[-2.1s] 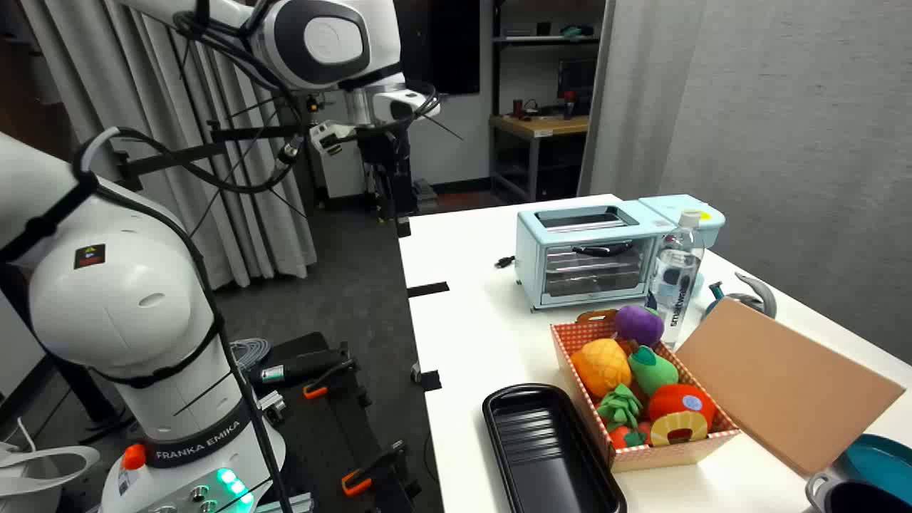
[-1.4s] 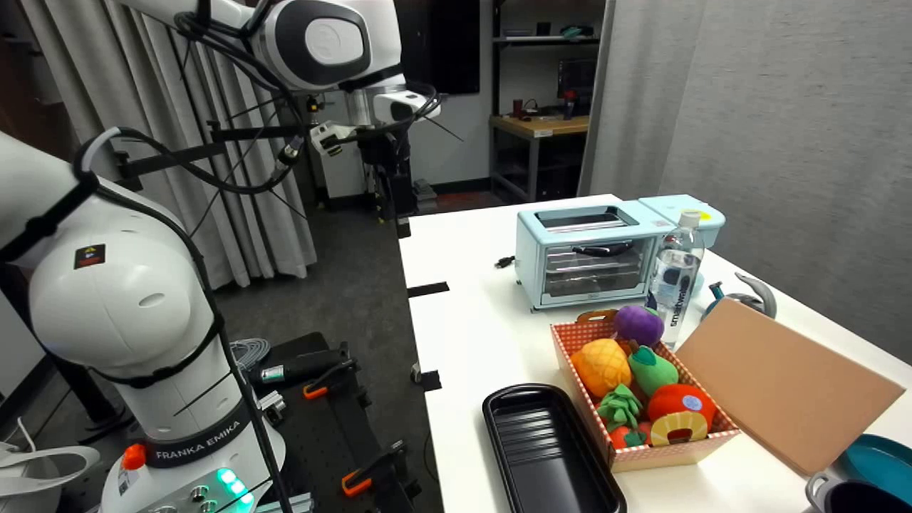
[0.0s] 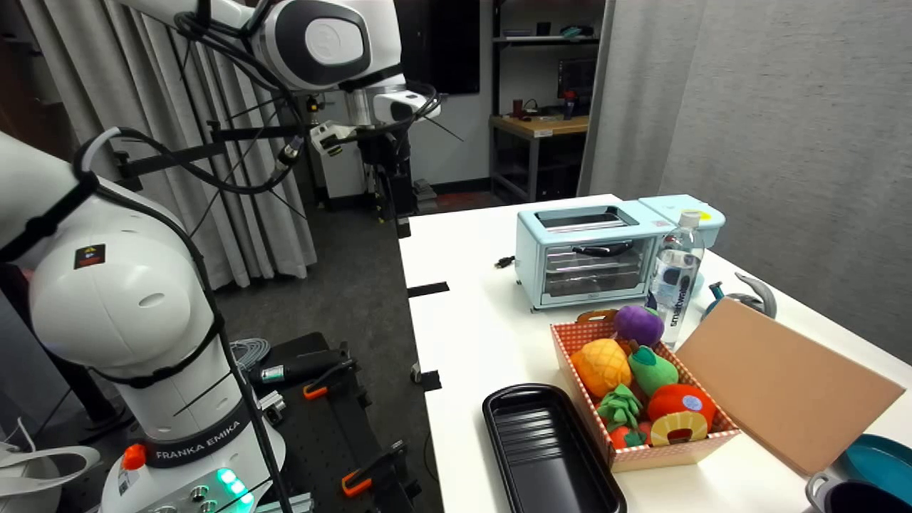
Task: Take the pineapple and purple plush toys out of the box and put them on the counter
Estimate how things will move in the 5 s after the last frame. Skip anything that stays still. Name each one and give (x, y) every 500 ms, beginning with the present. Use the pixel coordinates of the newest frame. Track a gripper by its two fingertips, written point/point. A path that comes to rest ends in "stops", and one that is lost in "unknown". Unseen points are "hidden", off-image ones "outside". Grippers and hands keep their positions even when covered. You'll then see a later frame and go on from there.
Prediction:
gripper: (406, 235)/(394, 219) (406, 235)/(394, 219) (407, 237)/(395, 221) (423, 244)/(411, 226) (455, 253)/(444, 232) (491, 260)/(481, 236) (531, 270)/(522, 243) (560, 285)/(552, 256) (587, 309)/(579, 276) (599, 334)/(589, 301) (604, 345)/(590, 315)

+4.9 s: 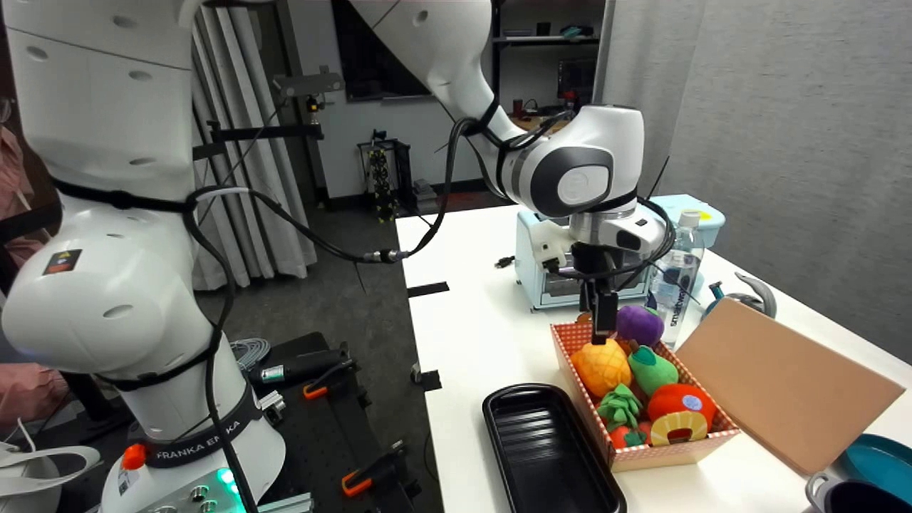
pineapple plush toy: (607, 379) (607, 379) (608, 380) (609, 383) (610, 386) (605, 371) (586, 341) (567, 322) (554, 319) (540, 323) (526, 330)
gripper: (598, 342)/(586, 312) (623, 347)/(607, 317) (623, 361)/(608, 329) (621, 378)/(609, 345) (619, 380)/(614, 363) (612, 367)/(611, 362) (589, 323)/(587, 318) (565, 308)/(563, 304) (560, 303)/(560, 298) (540, 306)/(541, 300) (530, 311)/(532, 299)

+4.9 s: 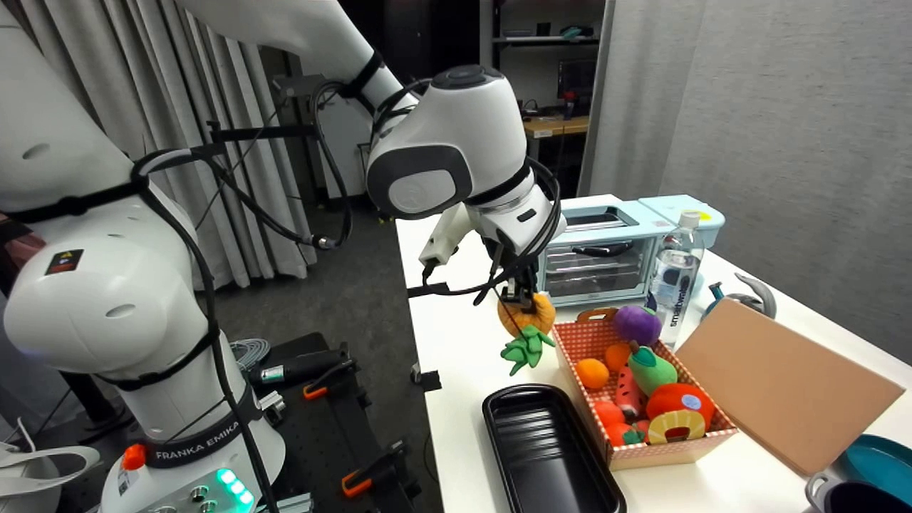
pineapple plush toy: (527, 328) (513, 341) (475, 313) stops
gripper: (531, 310)/(533, 301) (517, 319)/(521, 287) (506, 336)/(510, 298) (536, 326)/(537, 289) (574, 320)/(572, 283) (607, 315)/(601, 279) (623, 310)/(613, 278) (643, 306)/(631, 275) (656, 311)/(643, 279) (659, 327)/(646, 295) (657, 340)/(647, 315)

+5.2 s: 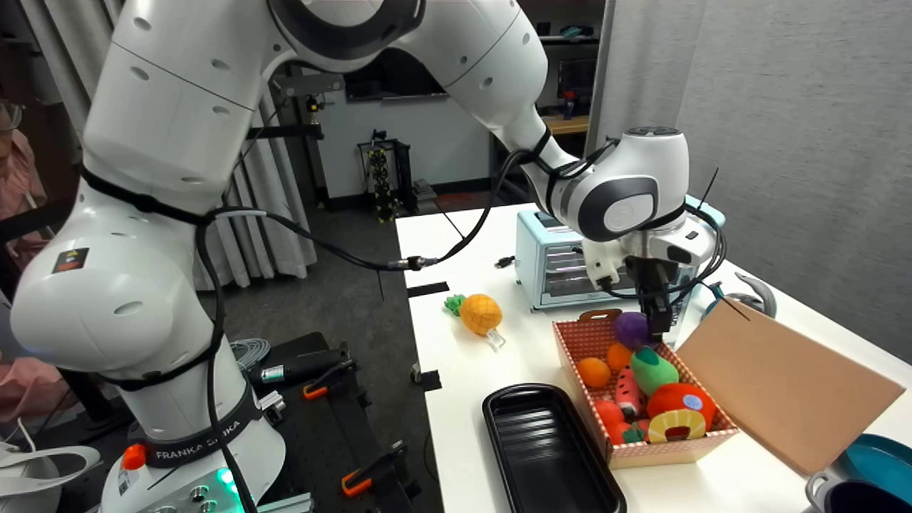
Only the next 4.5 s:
purple plush toy: (636, 331) (624, 329) (591, 310) (575, 292) (578, 279) (565, 273) (539, 278) (517, 303) (499, 336) (497, 343)
checkered box of plush fruit: (640, 390) (636, 386) (616, 371) (606, 363) stops
gripper: (654, 341)/(647, 322) (640, 332)/(637, 325) (600, 314)/(597, 309) (601, 281)/(599, 276) (603, 273)/(601, 267) (579, 268)/(578, 261) (541, 282)/(544, 275) (529, 294)/(539, 270) (512, 299)/(528, 262) (508, 299)/(524, 263)

